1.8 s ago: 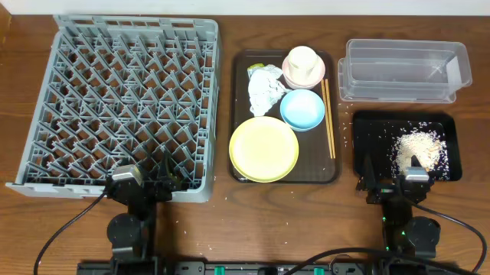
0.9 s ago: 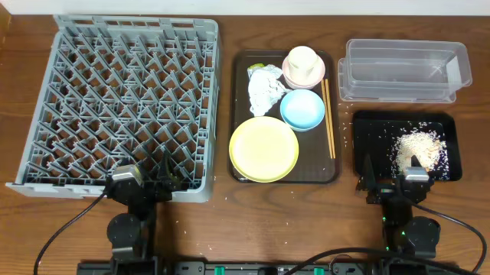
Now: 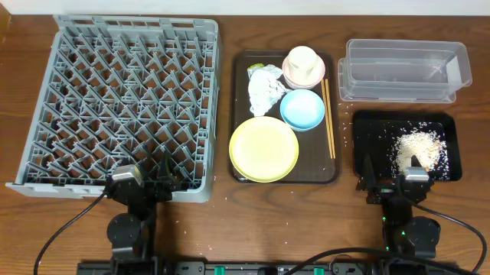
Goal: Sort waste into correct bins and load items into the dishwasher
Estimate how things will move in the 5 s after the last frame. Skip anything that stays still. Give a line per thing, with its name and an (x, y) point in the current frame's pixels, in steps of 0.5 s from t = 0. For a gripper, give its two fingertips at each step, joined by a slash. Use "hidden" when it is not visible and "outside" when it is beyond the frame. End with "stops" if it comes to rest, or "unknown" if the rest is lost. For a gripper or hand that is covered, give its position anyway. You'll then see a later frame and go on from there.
left gripper: (132, 155)/(166, 152) (132, 155)/(166, 152) (132, 155)/(168, 152) (135, 154)/(171, 151) (128, 146)/(166, 145) (144, 109)/(177, 109) (170, 79)/(195, 83) (202, 70)/(219, 84) (234, 62)/(242, 85) (250, 60)/(253, 86) (255, 64)/(257, 87)

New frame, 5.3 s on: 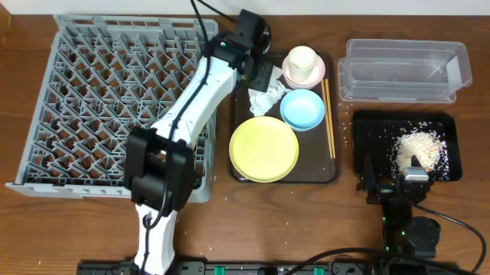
left gripper: (259, 66)/(259, 87) (259, 75)/(259, 95) (261, 80)/(260, 101) (261, 86)/(260, 105) (260, 93)/(259, 107) (259, 95)/(259, 107) (259, 79)/(259, 94) (218, 65)/(223, 86) (150, 53)/(162, 80) (96, 43)/(114, 76) (96, 43)/(114, 76)
right gripper: (367, 155)/(415, 156) (367, 155)/(415, 156) (367, 155)/(415, 156) (367, 155)/(415, 156) (367, 155)/(415, 156) (367, 155)/(415, 156) (367, 155)/(415, 156) (374, 158)/(422, 155) (384, 162)/(433, 153) (393, 149)/(439, 135) (395, 69)/(421, 51)

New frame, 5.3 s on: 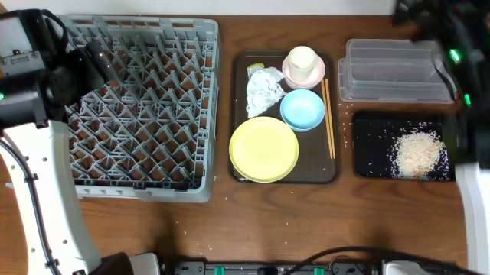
crumpled white napkin: (264, 91) (264, 91) (264, 91) (264, 91) (262, 91) (260, 59) hidden (399, 52) (389, 66) (382, 76) (382, 76)
right gripper: (396, 21)/(410, 2) (289, 49)/(310, 7) (241, 78)/(254, 36) (243, 100)/(247, 72) (249, 104)/(252, 86) (254, 74)/(257, 60) (311, 42)/(314, 30) (374, 41)/(377, 32) (383, 44)/(369, 28) (300, 51)/(302, 13) (245, 79)/(258, 45)

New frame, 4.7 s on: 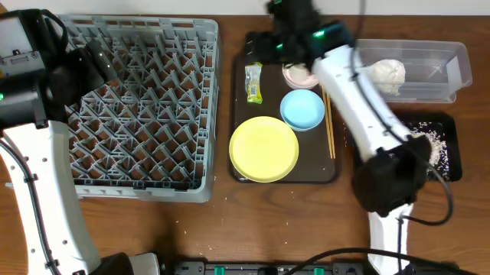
yellow-green snack wrapper: (253, 82) (253, 82) (255, 84) (256, 84) hidden hidden (418, 71) (414, 80) stops
right gripper: (249, 57)/(268, 8) (242, 95)/(251, 70) (246, 99)/(253, 82) (250, 99)/(254, 90) (269, 53)/(273, 44) (403, 63)/(407, 58) (412, 69)/(408, 57) (381, 64)/(360, 22) (281, 85)/(302, 41) (257, 92)/(265, 48) (304, 71)/(323, 34)

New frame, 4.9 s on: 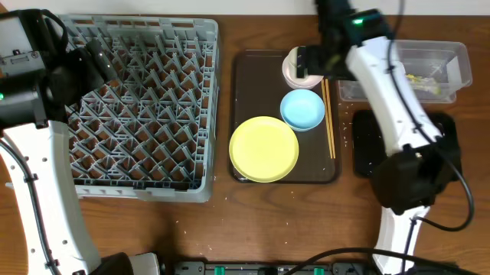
left gripper: (96, 43)/(114, 76) (96, 43)/(114, 76) (122, 40)/(144, 70) (217, 64)/(228, 93) (291, 86)/(285, 113) (324, 100)/(312, 124) (336, 111)/(323, 133) (334, 127)/(322, 144) (329, 131)/(318, 147) (325, 123)/(314, 140) (327, 102)/(313, 122)
right gripper: (299, 73)/(315, 37) (323, 63)/(355, 24) (325, 63)/(359, 26) (401, 76)/(384, 43) (428, 81)/(402, 49) stops

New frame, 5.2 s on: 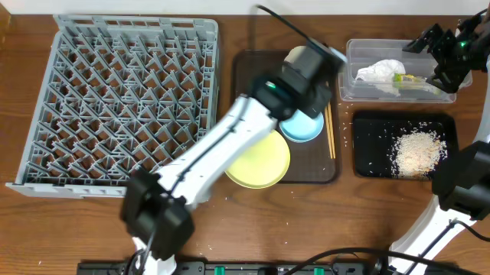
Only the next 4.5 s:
light blue bowl: (301, 121) (301, 121) (301, 121) (301, 121) (300, 120) (300, 120) (298, 116) (282, 104) (253, 79) (204, 49)
left gripper: (328, 93)/(313, 115) (320, 100)/(306, 119) (328, 124)/(314, 140) (332, 136)/(319, 151) (328, 138)/(318, 152) (323, 129)/(316, 140) (316, 112)/(309, 122) (296, 91)/(292, 100) (266, 61)/(262, 70) (214, 28)/(211, 37)

